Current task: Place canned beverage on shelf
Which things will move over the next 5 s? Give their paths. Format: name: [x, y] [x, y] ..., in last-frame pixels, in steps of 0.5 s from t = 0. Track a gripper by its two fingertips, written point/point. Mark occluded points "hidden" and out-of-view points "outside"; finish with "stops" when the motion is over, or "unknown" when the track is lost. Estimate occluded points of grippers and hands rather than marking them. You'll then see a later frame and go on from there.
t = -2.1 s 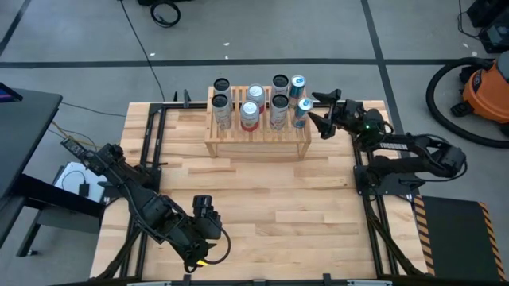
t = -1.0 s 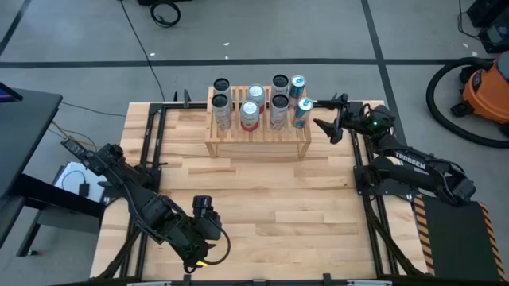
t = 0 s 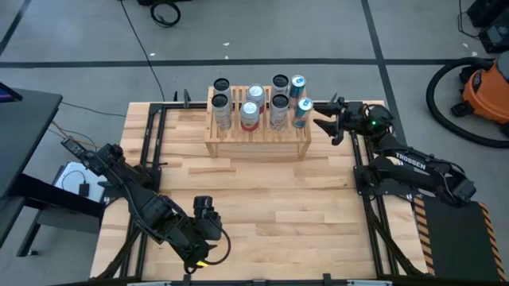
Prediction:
robot's left gripper: [219, 223]/[216, 245] [214, 219]/[213, 240] [214, 219]/[212, 240] [214, 219]/[212, 240] [211, 214]/[208, 235] [187, 196]/[185, 219] [172, 176]/[174, 197] [172, 172]/[172, 191] [174, 175]/[175, 192] stops
robot's right gripper: [314, 118]/[315, 108] [314, 110]/[315, 107] [310, 111]/[311, 109] [310, 112]/[311, 109] [311, 112]/[312, 109] [326, 130]/[323, 128] [360, 143]/[355, 139] [383, 163]/[379, 158] [377, 162]/[376, 160] [352, 139]/[352, 137] [337, 122]/[337, 122]

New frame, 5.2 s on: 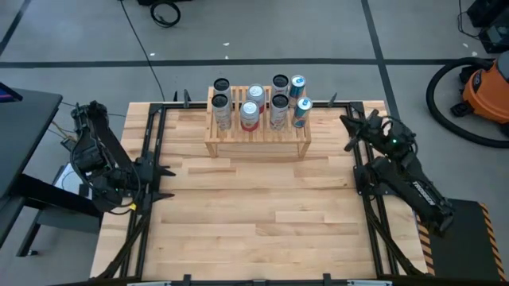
robot's left gripper: [176, 177]/[174, 195] [177, 178]/[176, 197] [176, 215]/[166, 235] [162, 248]/[142, 261] [157, 246]/[137, 255] [157, 233]/[138, 245] [155, 223]/[136, 235] [159, 228]/[140, 239] [159, 228]/[139, 238] [157, 227]/[137, 237] [161, 229]/[142, 239]
robot's right gripper: [340, 116]/[340, 116] [335, 116]/[336, 116] [331, 120]/[331, 120] stops

